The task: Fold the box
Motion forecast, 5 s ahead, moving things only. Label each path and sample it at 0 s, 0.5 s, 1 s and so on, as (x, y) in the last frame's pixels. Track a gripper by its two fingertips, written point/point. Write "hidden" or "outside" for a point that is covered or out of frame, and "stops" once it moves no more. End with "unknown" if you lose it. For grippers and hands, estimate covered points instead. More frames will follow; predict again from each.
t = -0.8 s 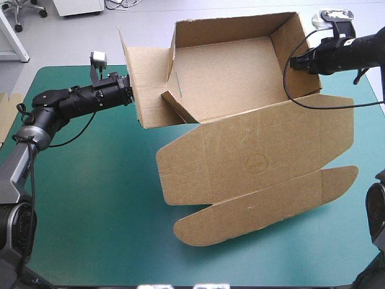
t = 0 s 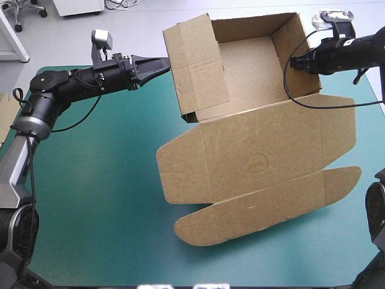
brown cardboard box: (253, 130) (246, 135) (240, 136) (231, 139) (219, 145) (213, 156) (210, 161) (207, 164) (208, 166) (206, 169) (205, 170)
left gripper: (172, 62)/(172, 65) (178, 67)/(178, 71) (184, 72)/(184, 77) (181, 75)/(181, 81) (171, 83)/(171, 88) (161, 85)/(160, 90) (161, 92)/(161, 96) (164, 102)/(163, 105) (162, 108)/(161, 111) (161, 111)/(159, 114) (161, 112)/(160, 115)
right gripper: (291, 63)/(294, 62) (284, 67)/(288, 67) (280, 71)/(284, 70) (273, 76)/(277, 75) (262, 84)/(265, 83) (252, 97)/(256, 97) (249, 105)/(252, 104) (246, 110)/(250, 109) (247, 114)/(250, 113) (246, 116)/(249, 116) (245, 117)/(248, 117)

